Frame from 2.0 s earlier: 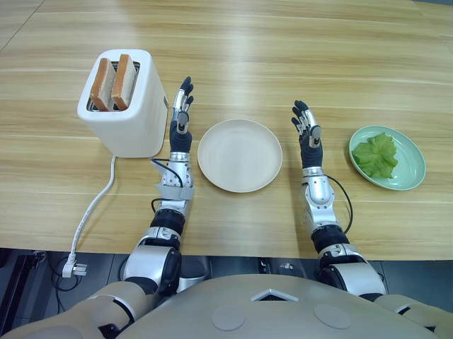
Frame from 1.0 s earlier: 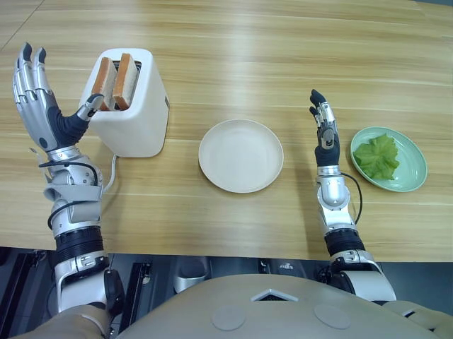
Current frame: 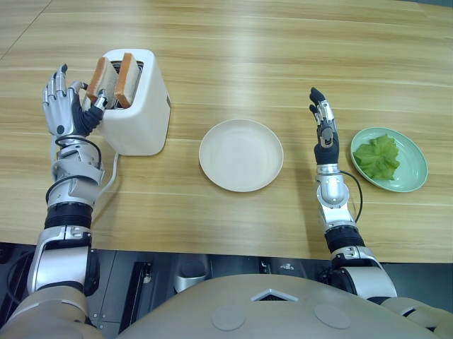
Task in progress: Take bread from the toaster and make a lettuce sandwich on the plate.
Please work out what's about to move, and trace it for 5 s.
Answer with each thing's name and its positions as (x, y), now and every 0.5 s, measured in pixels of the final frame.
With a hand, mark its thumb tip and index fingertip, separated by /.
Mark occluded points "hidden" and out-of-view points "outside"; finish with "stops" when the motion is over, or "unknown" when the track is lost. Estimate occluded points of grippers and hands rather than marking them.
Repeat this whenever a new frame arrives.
white bread slice: (104, 87) (91, 76) (113, 46) (228, 129) (243, 158) (238, 159) (229, 159) stops
green lettuce leaf: (377, 157) (377, 157) (379, 160) (379, 160) (378, 157) (379, 154) (340, 140) (262, 131) (233, 146) (236, 143) (238, 142)
beige plate: (240, 155) (240, 155) (242, 157) (243, 157) (241, 157) (236, 156) (227, 155) stops
left robot hand: (103, 93)/(87, 87) (81, 74)/(66, 71) (71, 34)/(55, 26) (206, 113)/(198, 104) (230, 141)/(225, 134) (221, 141)/(217, 128) (216, 141)/(206, 105) (204, 140)/(180, 85) (163, 119)/(115, 59) (136, 102)/(85, 59) (131, 99)/(96, 74)
right robot hand: (328, 131)/(314, 88) (328, 131)/(314, 88) (331, 128)/(323, 84) (364, 124)/(392, 94) (369, 154)/(402, 137) (379, 167)/(396, 154) (349, 153)/(358, 139) (276, 141)/(279, 125) (244, 156)/(245, 136) (241, 163)/(244, 130) (240, 170)/(242, 126)

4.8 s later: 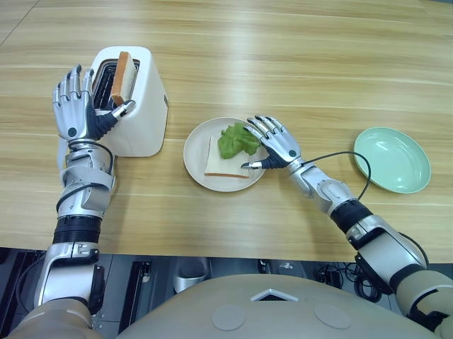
white bread slice: (228, 157) (227, 157) (227, 157) (226, 157) (226, 157) (226, 157) (225, 159) (225, 162) (225, 162) (228, 158) (232, 141)
white bread slice: (125, 84) (124, 82) (104, 55) (205, 88) (224, 125) (232, 148) (227, 150) (226, 153) (227, 153) (230, 149) (234, 133)
green lettuce leaf: (238, 141) (239, 143) (239, 143) (239, 142) hidden hidden (235, 142) (232, 145) (233, 144) (236, 141) (240, 126)
beige plate: (226, 155) (226, 155) (226, 155) (225, 155) (225, 155) (224, 155) (223, 156) (222, 158) (222, 158) (226, 153) (232, 136)
left robot hand: (134, 102)/(91, 70) (126, 94)/(103, 79) (91, 60)/(71, 52) (179, 86)/(168, 73) (204, 113)/(197, 103) (217, 130)/(213, 124) (217, 136)/(210, 128) (210, 127)/(191, 93) (198, 146)/(180, 98) (207, 200)/(211, 187) (221, 183)/(226, 171)
right robot hand: (242, 167)/(245, 126) (238, 174)/(238, 125) (240, 172)/(243, 118) (270, 153)/(287, 103) (241, 188)/(242, 135) (222, 211)/(211, 162) (217, 214)/(206, 174) (217, 213)/(206, 175) (236, 202)/(226, 174) (257, 191)/(252, 178) (245, 186)/(242, 174)

